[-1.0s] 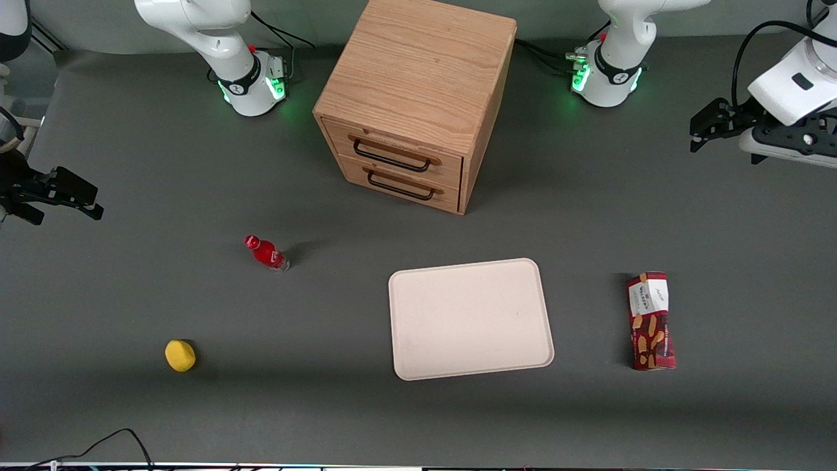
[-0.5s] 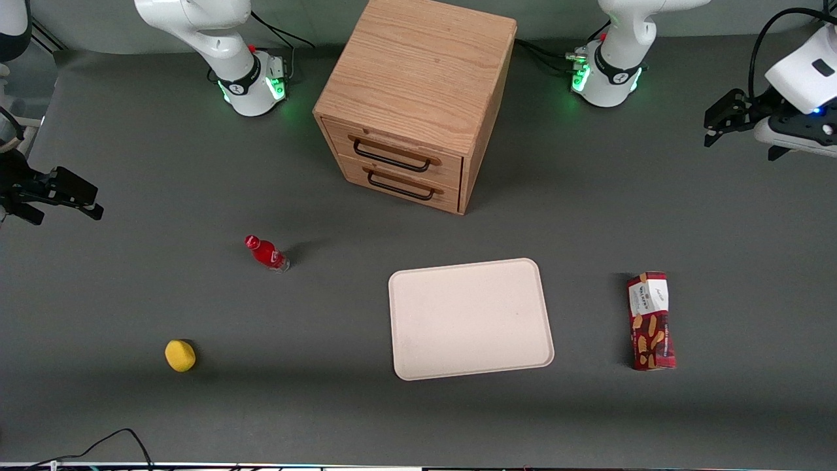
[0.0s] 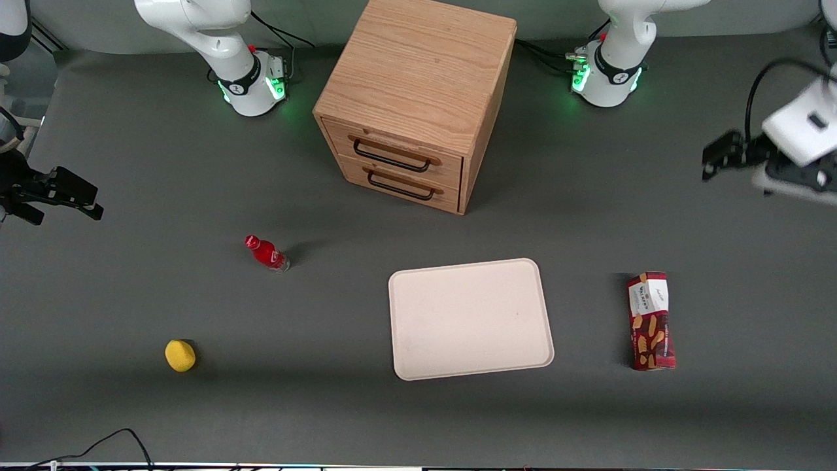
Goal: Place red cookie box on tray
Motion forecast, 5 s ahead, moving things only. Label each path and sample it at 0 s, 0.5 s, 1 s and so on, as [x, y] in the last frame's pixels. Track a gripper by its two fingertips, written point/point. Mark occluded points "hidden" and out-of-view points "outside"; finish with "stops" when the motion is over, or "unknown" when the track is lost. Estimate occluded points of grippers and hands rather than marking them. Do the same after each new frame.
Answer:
red cookie box: [651, 321] [651, 321] [651, 321] [651, 321] [656, 324] [674, 309] [590, 282] [527, 299] stops
gripper: [705, 178]/[762, 191] [671, 290]/[719, 302] [648, 327]/[691, 336] [634, 334]/[673, 341] [651, 340]/[661, 341] [679, 325]/[684, 325] [585, 299]/[590, 298] [527, 316]/[531, 315] [525, 318]/[529, 317] [518, 326]/[546, 322] [603, 294]/[652, 294]

